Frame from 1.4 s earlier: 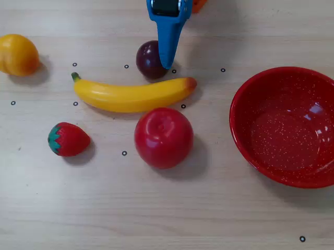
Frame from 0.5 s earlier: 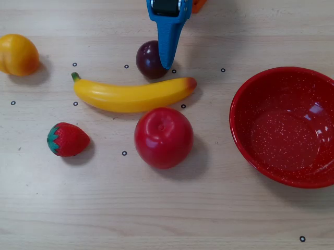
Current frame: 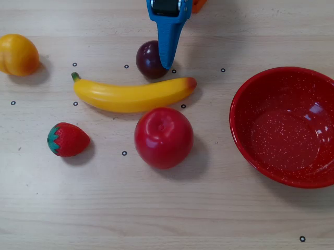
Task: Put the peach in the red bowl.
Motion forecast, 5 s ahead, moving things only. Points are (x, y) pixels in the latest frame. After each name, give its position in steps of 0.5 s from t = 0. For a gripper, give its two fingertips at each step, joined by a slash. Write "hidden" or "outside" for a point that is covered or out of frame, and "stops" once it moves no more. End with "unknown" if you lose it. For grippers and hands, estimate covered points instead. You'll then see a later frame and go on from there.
blue robot gripper: (166, 67)/(168, 66) (164, 60)/(165, 59) (162, 54)/(163, 53) (145, 31)/(146, 30) (104, 13)/(105, 12) (49, 12)/(54, 9) (10, 34)/(23, 12) (2, 58)/(20, 22) (2, 69)/(22, 31) (3, 78)/(25, 38) (5, 84)/(26, 42)

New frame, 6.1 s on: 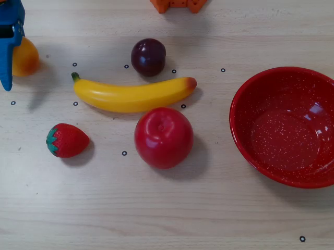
yellow-orange peach: (16, 55) (16, 55) (15, 56) (15, 53) (12, 39) (9, 24) (41, 24) (194, 32) (305, 40) (304, 97) (300, 103)
blue robot gripper: (8, 90)/(24, 44) (8, 87)/(21, 43) (9, 84)/(19, 42) (8, 79)/(16, 39) (5, 65)/(12, 27) (1, 52)/(9, 15) (35, 55)/(40, 16) (207, 61)/(193, 24) (325, 71)/(290, 35) (313, 131)/(287, 94) (315, 123)/(287, 91)

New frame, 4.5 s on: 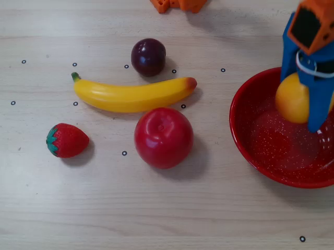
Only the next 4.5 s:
yellow-orange peach: (304, 97) (300, 103) (296, 109) (293, 114) (291, 111) (292, 112) (293, 115) stops
blue robot gripper: (313, 131)/(287, 94) (315, 123)/(287, 91) (317, 115)/(287, 89) (307, 98)/(280, 78) (248, 39)/(241, 34) (208, 43)/(206, 42) (185, 58)/(185, 56) (179, 69)/(179, 67) (178, 68)/(179, 66) (176, 68)/(176, 66)

